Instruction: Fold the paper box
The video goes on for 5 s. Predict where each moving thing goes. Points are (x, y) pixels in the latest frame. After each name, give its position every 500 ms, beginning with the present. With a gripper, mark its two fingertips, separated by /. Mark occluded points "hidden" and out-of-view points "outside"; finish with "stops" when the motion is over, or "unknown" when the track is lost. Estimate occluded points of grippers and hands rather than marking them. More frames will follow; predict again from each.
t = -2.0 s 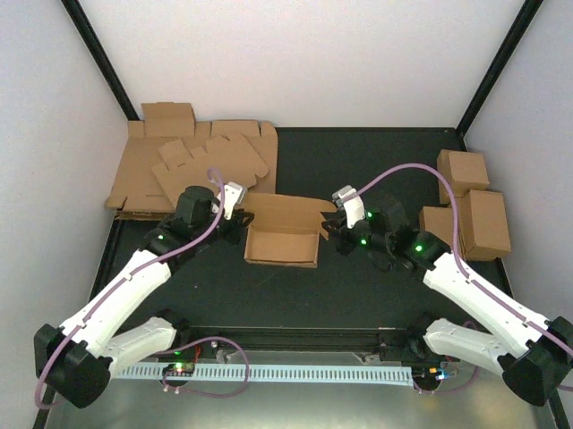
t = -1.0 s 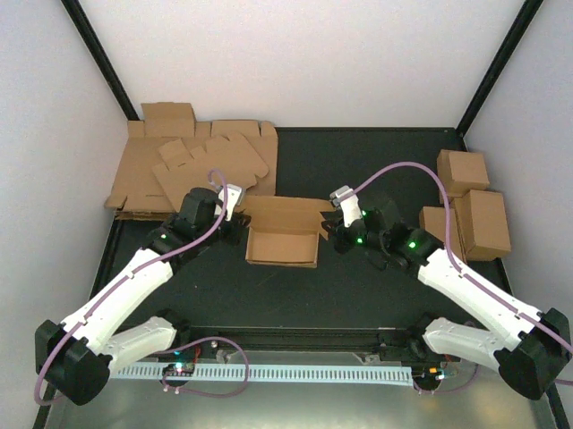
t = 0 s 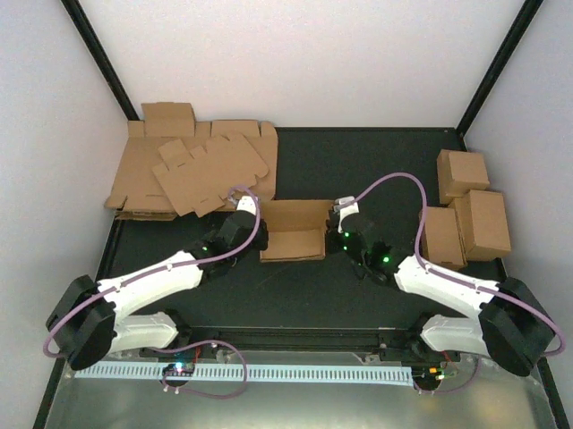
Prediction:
brown cardboard box with flap lid: (294, 231) (296, 232) (296, 234) (296, 237) (297, 241) (297, 243) (296, 244) (298, 245) (300, 249) (306, 250) (304, 251)
robot's left gripper: (262, 222)/(262, 222) (263, 225)/(263, 225) (264, 225)/(264, 225) (262, 233)/(267, 232) (245, 241)/(270, 240) (258, 214)/(284, 232) (290, 216)/(300, 231) (294, 229)/(294, 229) (300, 245)/(300, 245) (308, 251)/(308, 251) (303, 250)/(303, 250)
robot's right gripper: (327, 222)/(328, 222) (324, 222)/(324, 222) (324, 222)/(324, 222) (325, 231)/(327, 231) (327, 232)/(328, 232) (326, 233)/(327, 233) (325, 233)/(325, 233) (320, 237)/(328, 234) (320, 251)/(341, 242) (333, 242)/(353, 236) (369, 227)/(370, 227)

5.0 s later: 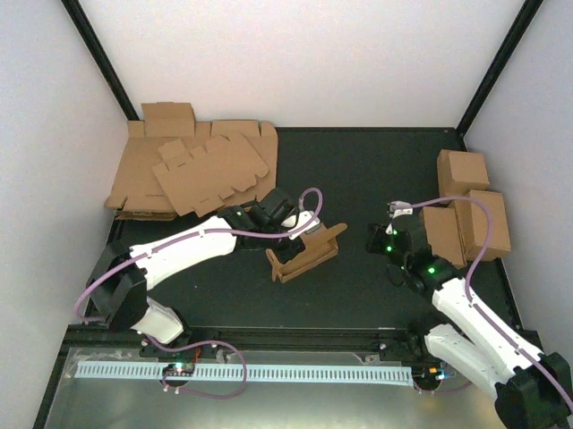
robot's left gripper: (303, 250)/(303, 250) (303, 251)/(303, 251) (305, 251)/(305, 251) (306, 251)/(306, 251) (306, 250)/(306, 250) (306, 250)/(306, 250) (307, 251)/(307, 251) (307, 256)/(307, 256) (306, 262)/(307, 264) (296, 262)/(308, 276) (266, 249)/(282, 258)
robot's right gripper: (369, 226)/(371, 227) (340, 240)/(340, 240) (332, 247)/(332, 247) (330, 247)/(330, 247) (350, 238)/(350, 238) (337, 242)/(337, 242) (336, 240)/(336, 240) (347, 244)/(347, 244) (361, 235)/(362, 235) (351, 226)/(360, 226) (325, 237)/(336, 235)

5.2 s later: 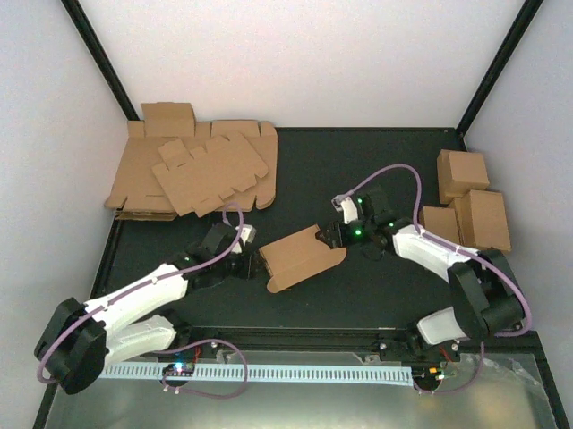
brown cardboard box with flap lid: (302, 257) (303, 257) (300, 266) (299, 269) (300, 270) (302, 262) (303, 255) (303, 250) (302, 248) (302, 247) (301, 243)
robot's left gripper: (253, 261)/(265, 263) (263, 257)/(268, 257) (272, 247)/(274, 246) (268, 245)/(278, 246) (270, 253)/(276, 254) (272, 253)/(274, 253) (267, 247)/(278, 248) (257, 251)/(271, 254) stops
robot's right gripper: (316, 236)/(327, 233) (313, 238)/(323, 235) (324, 230)/(340, 226) (332, 252)/(348, 250) (330, 267)/(340, 267) (330, 258)/(338, 258) (321, 235)/(336, 233) (319, 231)/(339, 224) (298, 225)/(313, 216) (300, 230)/(313, 223) (298, 219)/(308, 215)

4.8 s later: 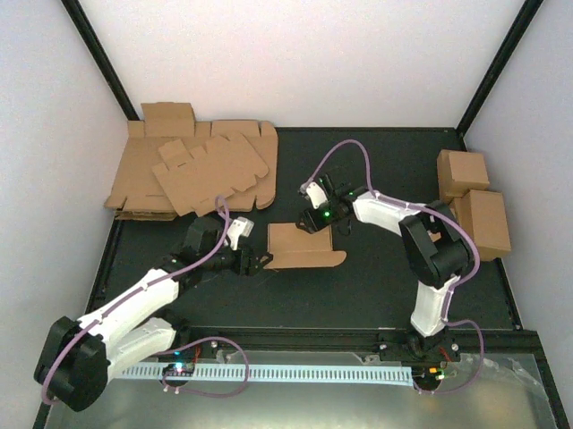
brown cardboard box with flap lid: (302, 246) (300, 239) (299, 232) (298, 228) (299, 227) (299, 240) (298, 261) (298, 280) stops
robot's left gripper: (258, 251)/(272, 258) (259, 247)/(274, 253) (260, 239)/(274, 247) (256, 245)/(275, 251) (268, 258)/(279, 262) (277, 264)/(283, 266) (257, 240)/(265, 243) (252, 246)/(262, 250) stops
robot's right gripper: (298, 226)/(310, 219) (300, 214)/(308, 211) (302, 210)/(309, 209) (302, 208)/(308, 207) (302, 208)/(309, 207) (302, 209)/(308, 208) (299, 238)/(304, 236) (304, 259)/(314, 254) (305, 245)/(317, 240) (305, 242)/(316, 239) (307, 249)/(317, 246)

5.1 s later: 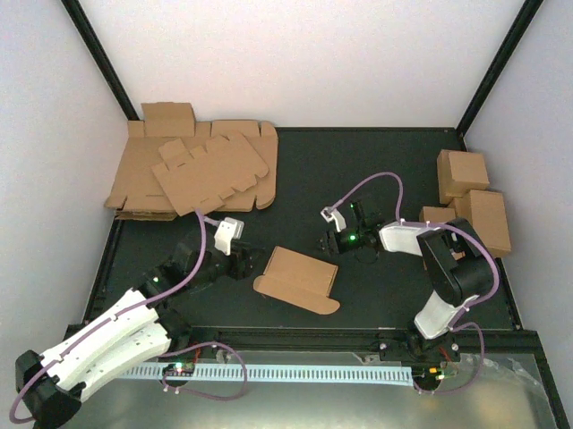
brown cardboard box with flap lid: (298, 280) (298, 280) (298, 280) (298, 280) (300, 275) (303, 266) (307, 256) stops
robot's left gripper: (250, 247)/(264, 252) (252, 248)/(265, 253) (252, 249)/(266, 253) (253, 249)/(266, 254) (254, 250)/(267, 255) (255, 251)/(268, 256) (278, 272)/(282, 275) (274, 265)/(279, 268) (252, 247)/(259, 248) (238, 239)/(247, 238) (245, 247)/(253, 245)
robot's right gripper: (307, 249)/(317, 246) (307, 251)/(314, 249) (306, 252)/(314, 250) (307, 255)/(315, 253) (307, 256)/(315, 254) (310, 249)/(314, 248) (310, 251)/(315, 251) (321, 232)/(327, 232) (336, 218)/(346, 216) (354, 232)/(367, 231) (357, 252)/(367, 255)

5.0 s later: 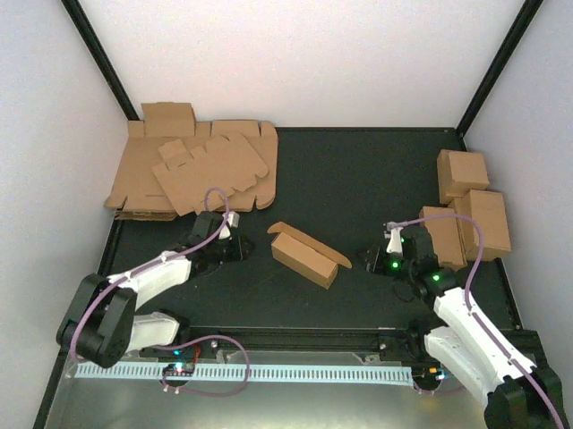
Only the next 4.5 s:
brown cardboard box with flap lid: (307, 256) (307, 256) (307, 256) (307, 256) (307, 256) (307, 256) (307, 250) (306, 243) stops
robot's left gripper: (245, 247)/(254, 246) (255, 245)/(255, 245) (257, 242)/(257, 242) (255, 238)/(255, 238) (254, 238)/(254, 238) (254, 238)/(254, 238) (253, 236)/(253, 236) (250, 232)/(250, 232) (247, 229)/(247, 229) (236, 233)/(246, 233)
robot's right gripper: (356, 253)/(367, 255) (354, 273)/(354, 273) (343, 278)/(343, 278) (334, 283)/(334, 283) (334, 287)/(334, 287) (329, 298)/(329, 298) (324, 287)/(324, 287) (333, 262)/(333, 262) (338, 260)/(338, 260) (345, 258)/(346, 259)

